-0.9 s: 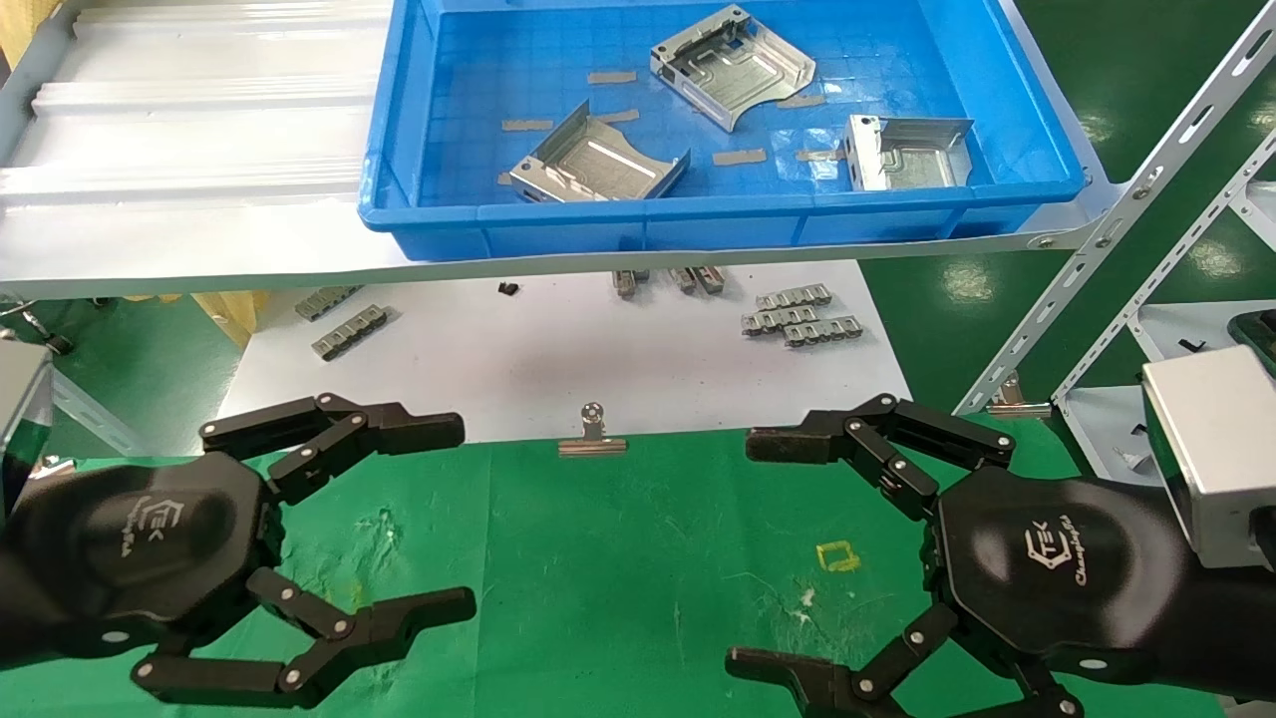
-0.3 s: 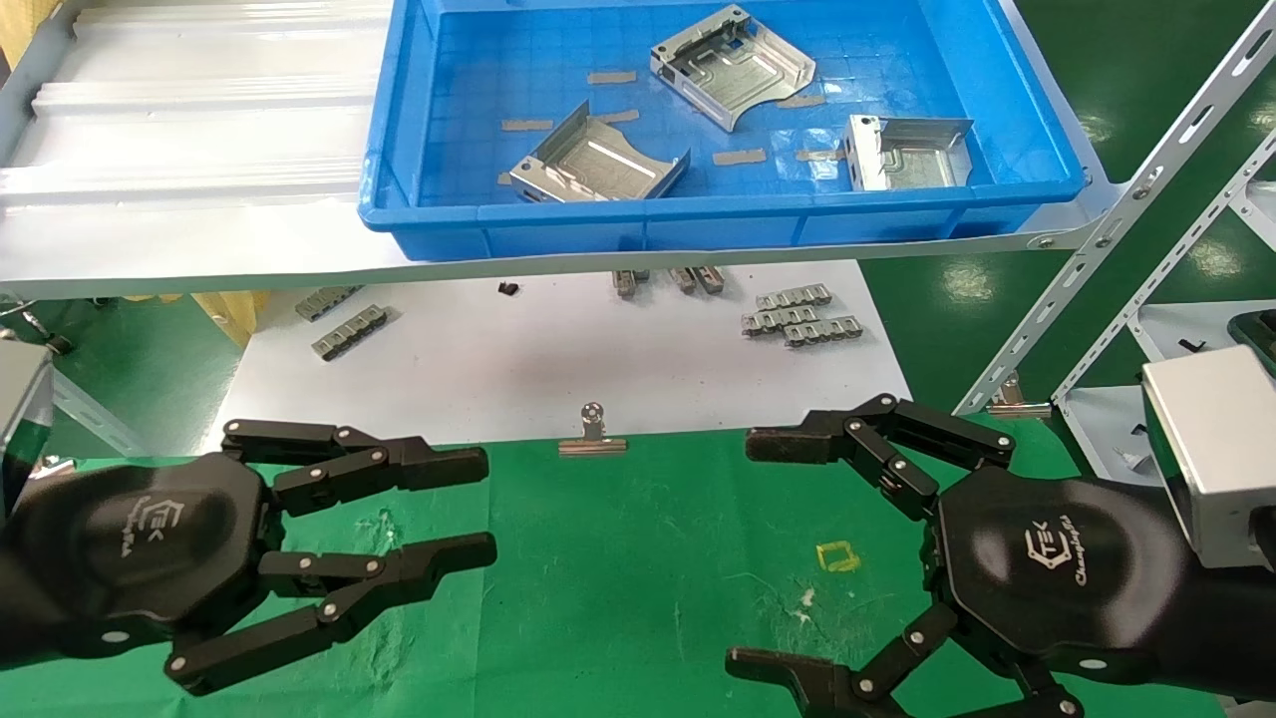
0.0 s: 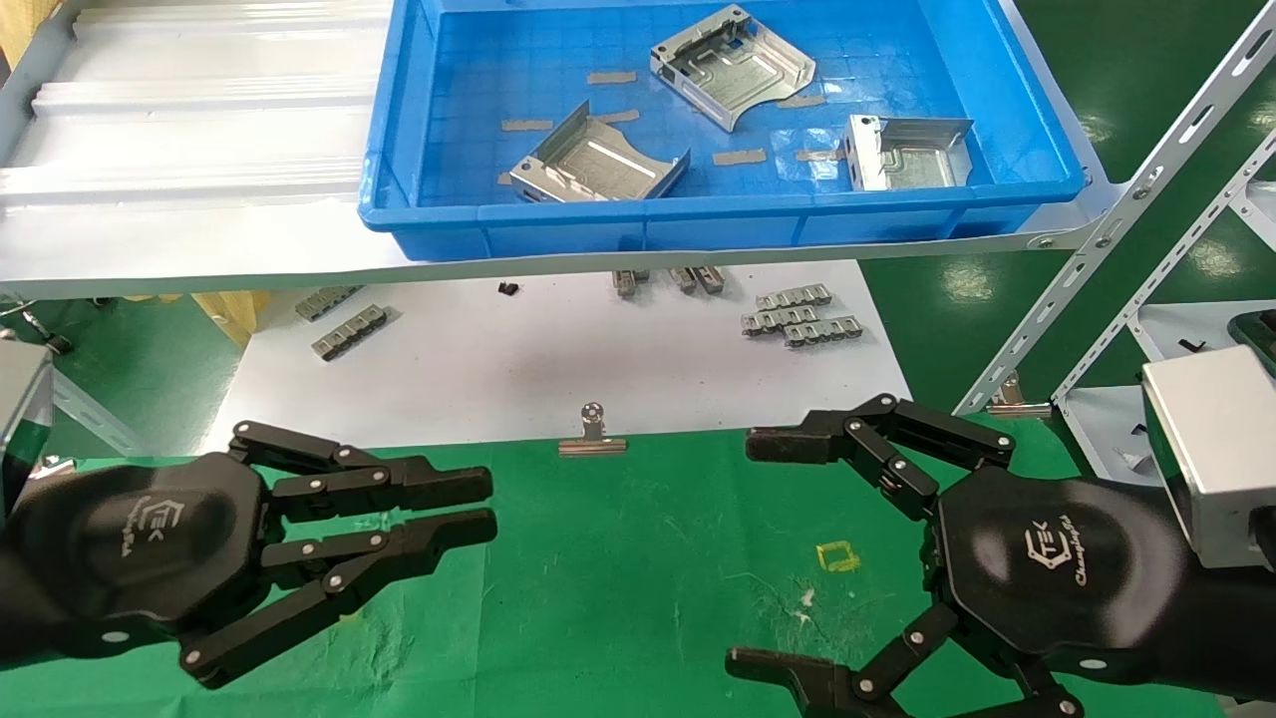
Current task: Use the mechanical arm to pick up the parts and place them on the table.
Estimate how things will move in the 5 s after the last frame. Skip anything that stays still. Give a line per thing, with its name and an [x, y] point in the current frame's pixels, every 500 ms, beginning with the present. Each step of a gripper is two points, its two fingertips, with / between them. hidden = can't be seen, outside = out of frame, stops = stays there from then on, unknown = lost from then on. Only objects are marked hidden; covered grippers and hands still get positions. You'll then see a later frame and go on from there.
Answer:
silver metal housing bracket: [732, 66] [732, 66] [732, 66] [732, 66] [732, 66] [726, 66] hidden [672, 259] [723, 314] [805, 445] [849, 544]
left gripper: [490, 481]/[496, 523] [490, 491]/[493, 514] [490, 493]/[492, 513] [490, 481]/[496, 522] [481, 452]/[490, 563] [461, 427]/[473, 604] [455, 423]/[465, 613] stops
right gripper: [748, 445]/[728, 662] [691, 104]/[621, 227] [697, 20]/[614, 90] [708, 43]/[637, 95] [694, 69]/[652, 97] [670, 78]/[664, 84] [634, 22]/[628, 24] [640, 199]/[640, 206] [708, 387]/[712, 399] [794, 511]/[797, 521] [842, 602]/[844, 610]

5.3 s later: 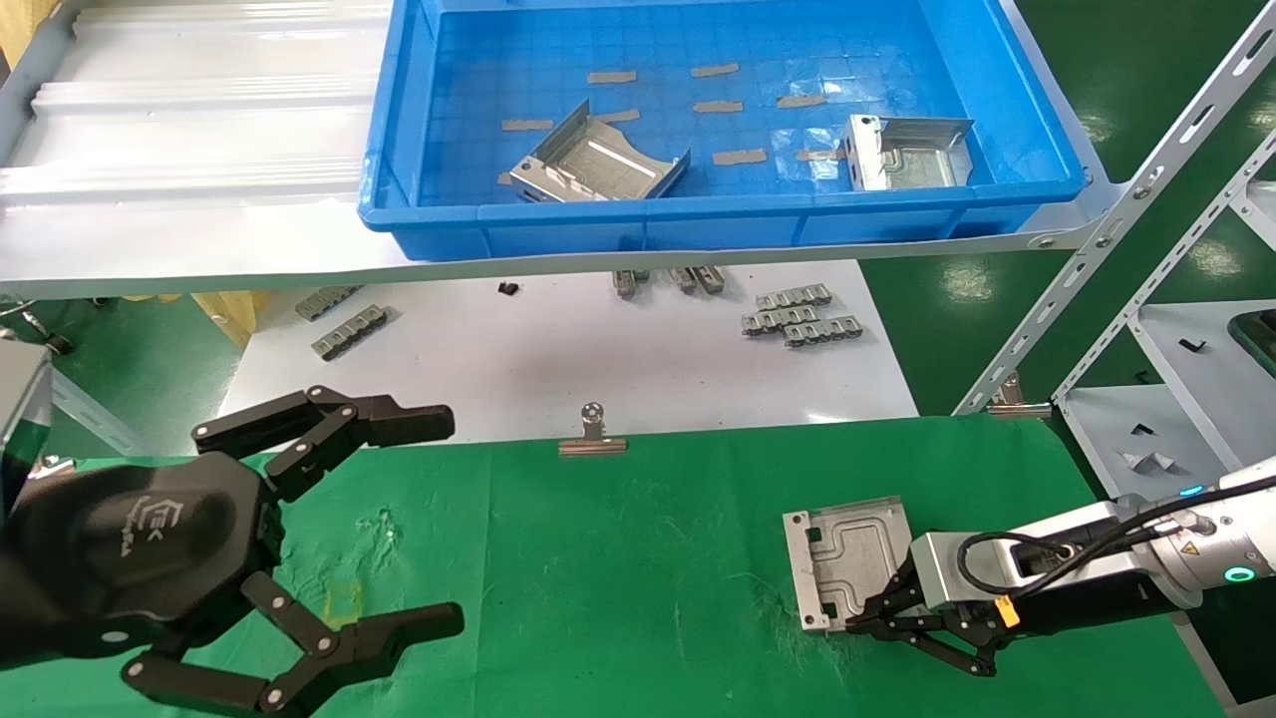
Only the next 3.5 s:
right gripper: [845, 620]/[847, 628] [845, 593]/[845, 606] [810, 520]/[811, 574] [790, 491]/[789, 583] [770, 477]/[764, 601] [730, 469]/[716, 606] [727, 449]/[707, 609] [742, 448]/[720, 653]

